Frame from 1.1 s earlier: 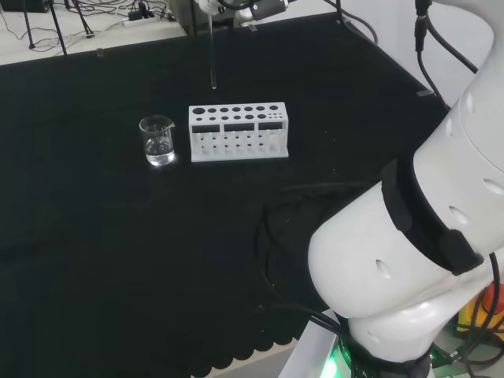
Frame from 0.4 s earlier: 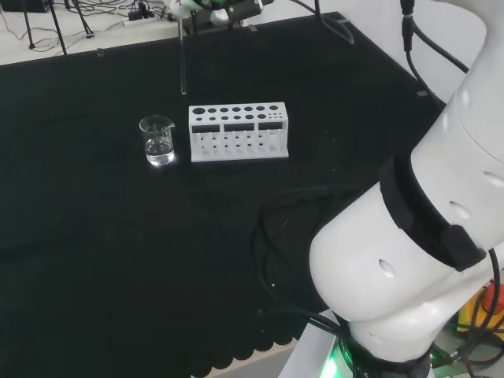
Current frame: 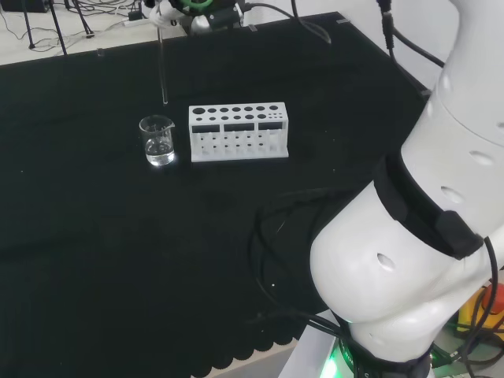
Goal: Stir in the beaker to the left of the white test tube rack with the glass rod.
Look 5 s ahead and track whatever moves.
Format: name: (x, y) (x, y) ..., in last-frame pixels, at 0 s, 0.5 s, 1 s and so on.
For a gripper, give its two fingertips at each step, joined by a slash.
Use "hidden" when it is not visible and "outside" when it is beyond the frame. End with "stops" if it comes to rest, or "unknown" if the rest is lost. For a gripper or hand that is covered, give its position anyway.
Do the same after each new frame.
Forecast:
glass stirring rod: (161, 54) (150, 61) (150, 67) (151, 83) (149, 92) (147, 100) (147, 106) (147, 108) (145, 107) (152, 99) (156, 98)
robot gripper with white padded fingers: (154, 21)/(163, 24) (142, 29)/(151, 31) (142, 35)/(151, 37) (142, 50)/(151, 54) (140, 60)/(150, 64) (139, 70)/(148, 74) (138, 77)/(148, 80) (139, 79)/(148, 82) (137, 78)/(147, 81) (145, 70)/(154, 73) (148, 69)/(158, 72)

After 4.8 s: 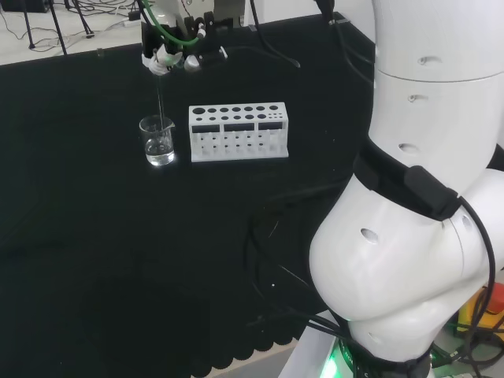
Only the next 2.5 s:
glass stirring rod: (161, 98) (148, 99) (155, 99) (155, 105) (150, 106) (146, 103)
robot gripper with white padded fingers: (154, 68)/(163, 72) (140, 69)/(150, 72) (147, 69)/(157, 72) (148, 76)/(157, 80) (142, 78)/(152, 81) (139, 74)/(148, 77)

